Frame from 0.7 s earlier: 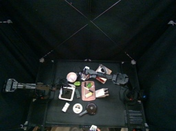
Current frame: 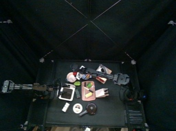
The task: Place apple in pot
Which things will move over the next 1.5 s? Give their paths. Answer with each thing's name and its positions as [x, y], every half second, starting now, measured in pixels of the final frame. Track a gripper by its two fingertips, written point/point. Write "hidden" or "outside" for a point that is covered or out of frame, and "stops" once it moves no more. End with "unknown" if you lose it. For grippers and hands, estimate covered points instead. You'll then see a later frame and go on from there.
red apple: [75, 74] [73, 75] stops
robot's right gripper: [75, 77]/[77, 72] [71, 78]/[74, 73] [72, 78]/[74, 73] [73, 78]/[76, 74]

